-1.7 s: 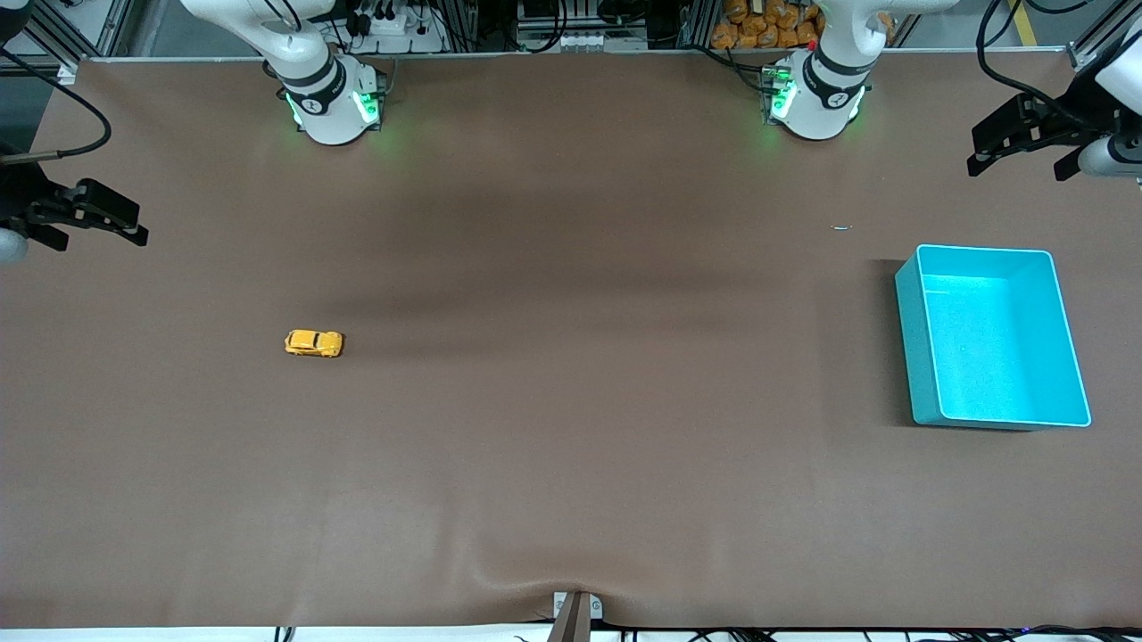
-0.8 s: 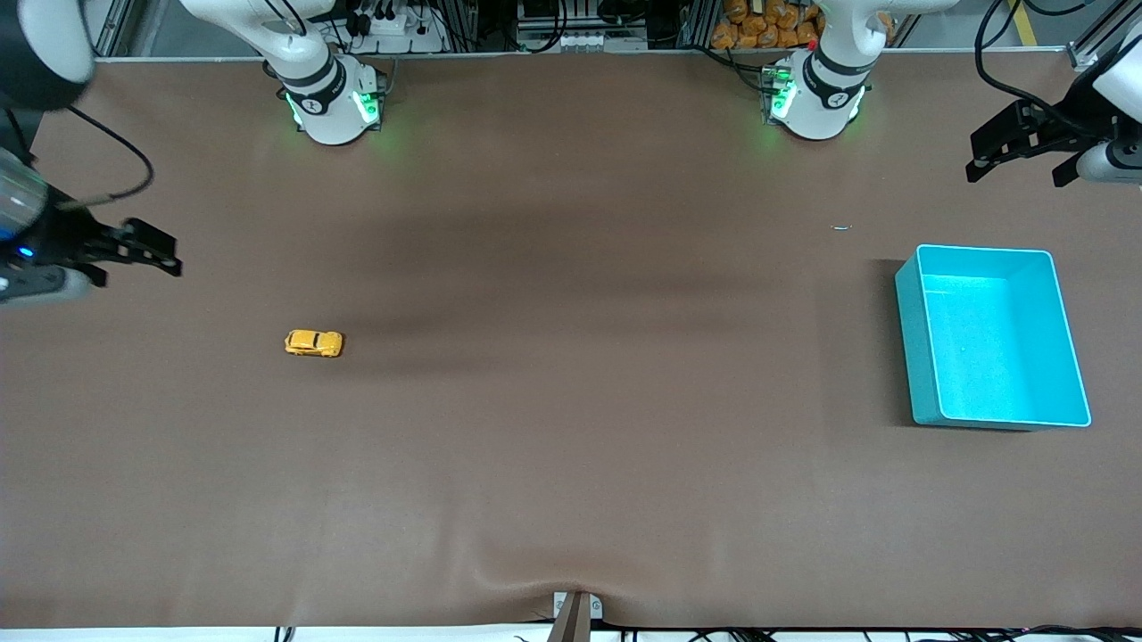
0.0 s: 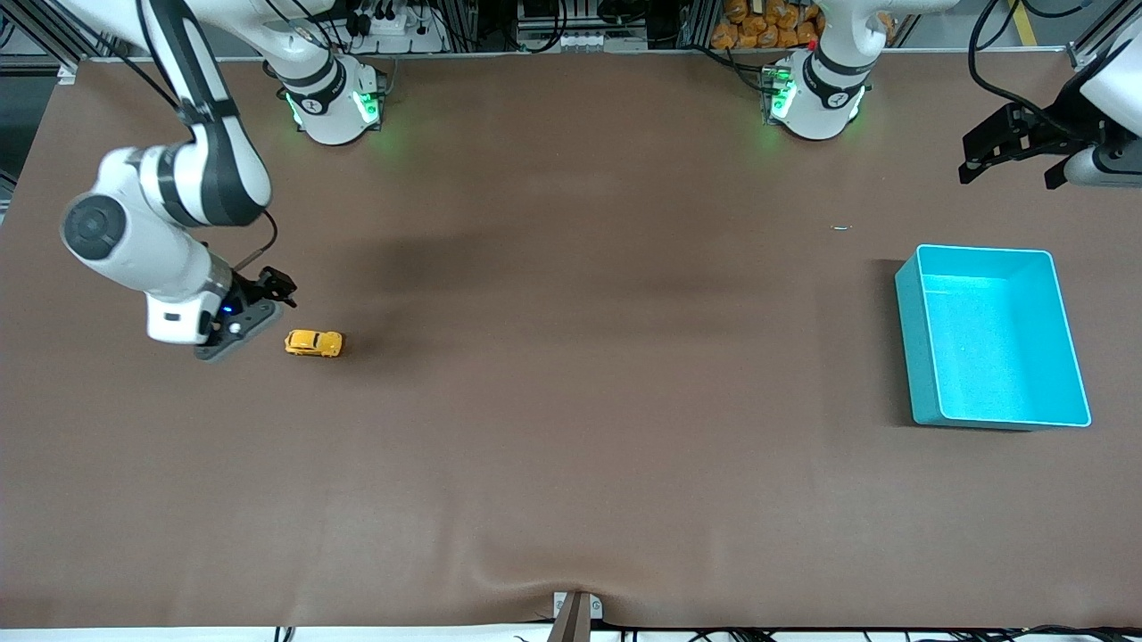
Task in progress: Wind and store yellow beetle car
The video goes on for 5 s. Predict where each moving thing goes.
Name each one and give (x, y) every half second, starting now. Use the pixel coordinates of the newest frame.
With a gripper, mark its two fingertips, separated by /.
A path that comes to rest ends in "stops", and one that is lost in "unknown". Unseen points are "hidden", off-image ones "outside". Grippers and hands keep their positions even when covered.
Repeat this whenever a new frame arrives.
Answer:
yellow toy beetle car: (314, 342) (314, 342) (314, 342) (314, 342) (314, 342) (314, 342) (314, 342) (309, 342) (300, 342) (286, 342) (271, 341)
robot's right gripper: (245, 336)/(289, 304) (281, 353)/(307, 310) (299, 357)/(312, 312) (309, 363)/(317, 321) (310, 360)/(315, 325) (307, 354)/(311, 327) (307, 351)/(310, 330) (306, 351)/(309, 330) (292, 352)/(296, 331) (278, 352)/(280, 331) (264, 351)/(267, 330)

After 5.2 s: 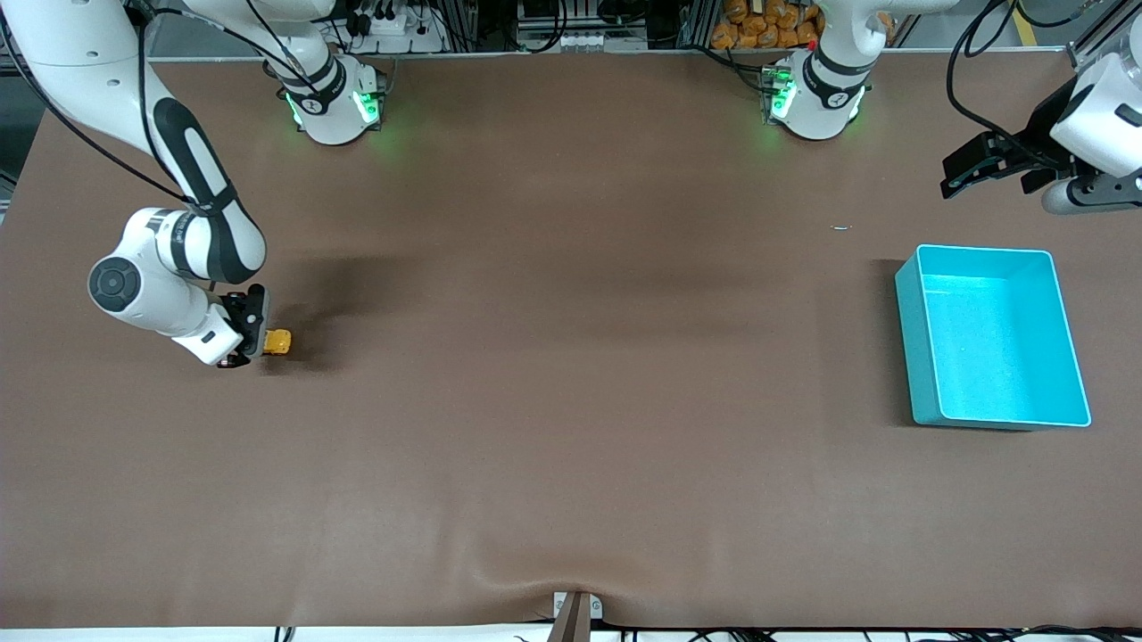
yellow toy beetle car: (264, 341) (249, 341) (239, 341) (268, 341) (394, 341) (565, 333) (690, 322) (816, 310) stops
robot's left gripper: (947, 192)/(1020, 187) (944, 197)/(1014, 185) (943, 206)/(1011, 189) (943, 207)/(1010, 190) (943, 207)/(1010, 190) (942, 208)/(1008, 191) (940, 211)/(1003, 189) (924, 228)/(975, 194) (899, 264)/(930, 218) (870, 280)/(892, 234) (859, 299)/(869, 252)
robot's right gripper: (256, 351)/(259, 330) (241, 351)/(244, 330) (228, 351)/(231, 329) (211, 360)/(217, 325) (161, 353)/(170, 306) (160, 347)/(171, 301) (161, 348)/(173, 302) (149, 349)/(171, 304) (161, 352)/(198, 309) (180, 337)/(233, 308) (131, 295)/(195, 273)

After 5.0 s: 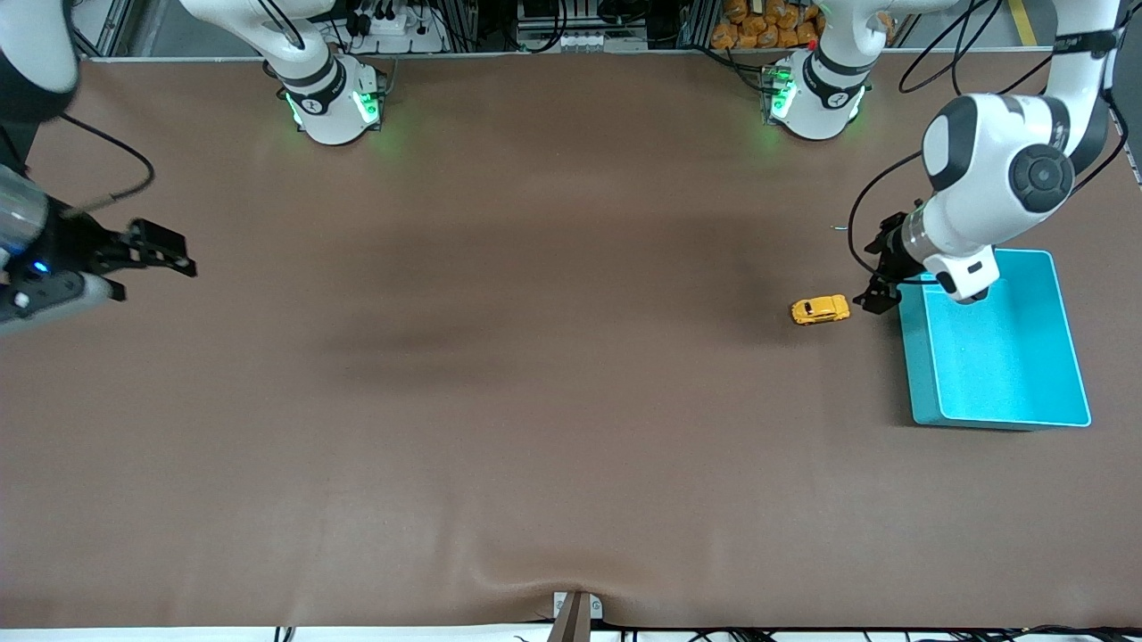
yellow toy beetle car: (821, 310) (821, 310) (821, 310) (821, 310) (821, 310) (819, 312) (824, 321) (862, 330) (926, 334) (967, 334) (1002, 332)
robot's left gripper: (859, 301)/(868, 253) (849, 319)/(848, 271) (834, 319)/(832, 274) (824, 324)/(821, 283) (819, 326)/(816, 286) (819, 326)/(817, 299) (825, 337)/(822, 316) (852, 341)/(856, 319) (924, 345)/(935, 324) (958, 342)/(979, 328) (982, 333)/(1008, 325)
robot's right gripper: (126, 293)/(191, 270) (72, 261)/(143, 243) (67, 250)/(136, 238) (55, 243)/(126, 236) (61, 237)/(132, 241) (61, 232)/(131, 237) (59, 229)/(129, 235) stops

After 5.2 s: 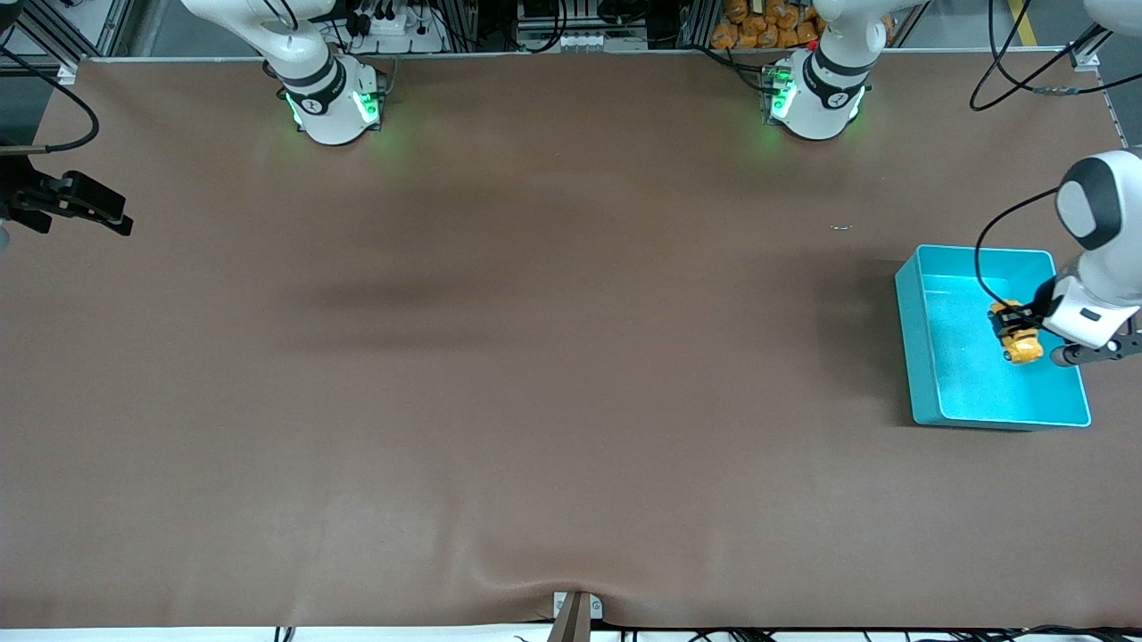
yellow toy beetle car: (1015, 332) (1012, 344) (992, 355) (981, 360) (976, 360) stops
robot's left gripper: (1000, 334)/(1027, 328) (997, 342)/(1023, 342) (979, 354)/(1003, 354) (970, 359)/(994, 359) (963, 359)/(987, 360) (961, 358)/(987, 360) (955, 357)/(1003, 360) (978, 363)/(1029, 366) (987, 345)/(1041, 347) (965, 329)/(1022, 328) (975, 296)/(1040, 297)
robot's right gripper: (52, 226)/(127, 228) (52, 226)/(127, 228) (48, 225)/(123, 228) (47, 225)/(121, 228) (46, 225)/(120, 228) (38, 224)/(112, 228) (34, 223)/(108, 228) (32, 223)/(106, 228) stops

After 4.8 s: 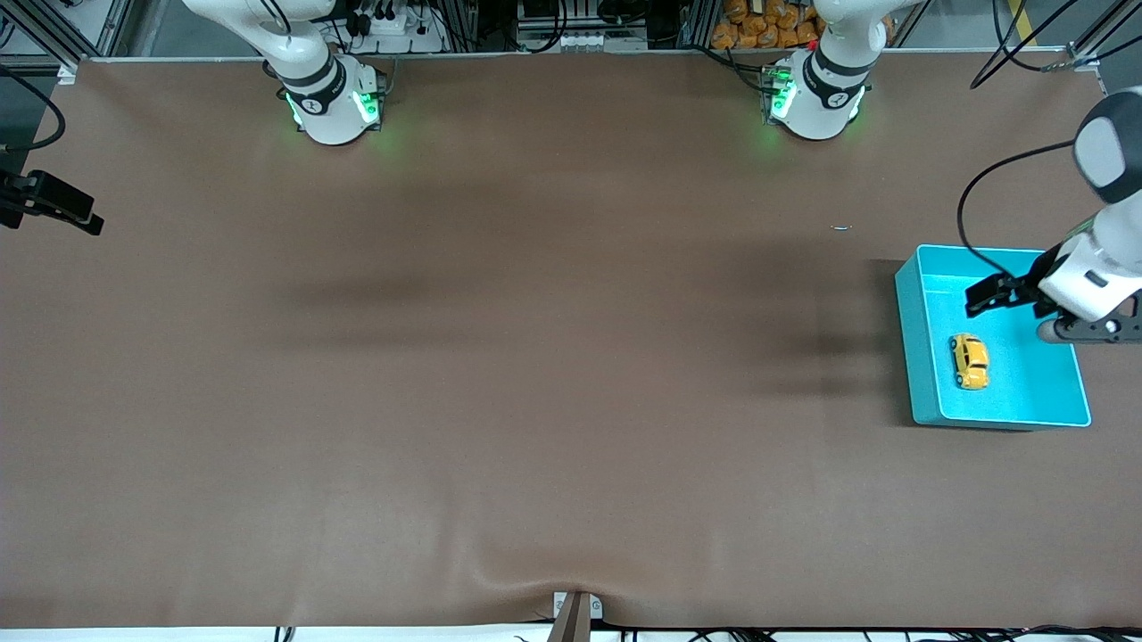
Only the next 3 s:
robot's left gripper: (971, 312)/(1033, 312) (951, 280)/(1018, 282) (920, 236)/(992, 239) (937, 191)/(1015, 197) stops

